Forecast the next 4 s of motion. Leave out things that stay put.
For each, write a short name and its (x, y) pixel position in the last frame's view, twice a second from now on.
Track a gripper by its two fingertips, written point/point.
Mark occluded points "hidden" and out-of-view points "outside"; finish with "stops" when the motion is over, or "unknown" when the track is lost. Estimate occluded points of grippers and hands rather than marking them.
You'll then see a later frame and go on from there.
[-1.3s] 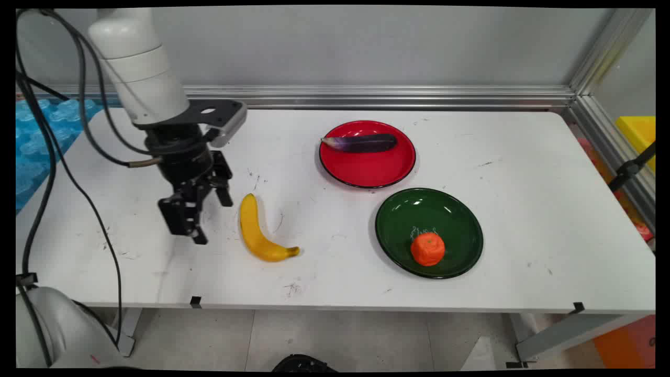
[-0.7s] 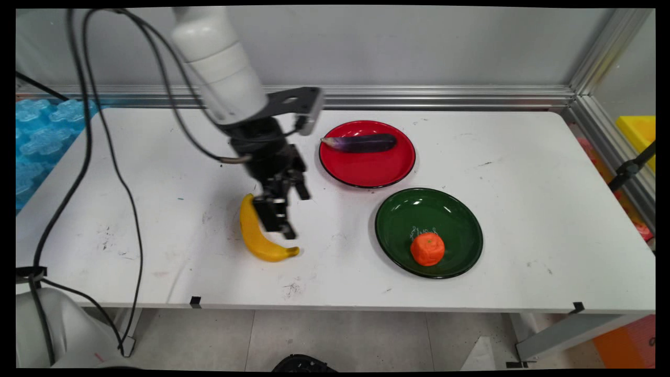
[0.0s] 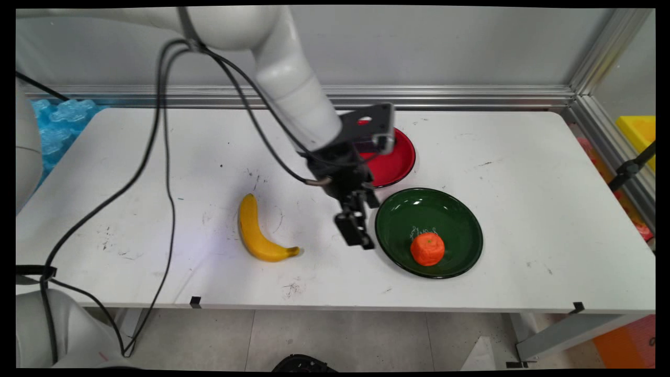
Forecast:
orange tangerine: (427, 249) (429, 248) (430, 247) (430, 244) (413, 214) (396, 184) (383, 166) (374, 166) (365, 167)
robot gripper: (368, 247)/(375, 205) (391, 250)/(395, 214) (413, 254)/(415, 222) (433, 254)/(433, 228) (417, 223)/(418, 197) (400, 192)/(402, 165) (388, 173)/(389, 147) (380, 172)/(380, 150) (373, 172)/(372, 152)

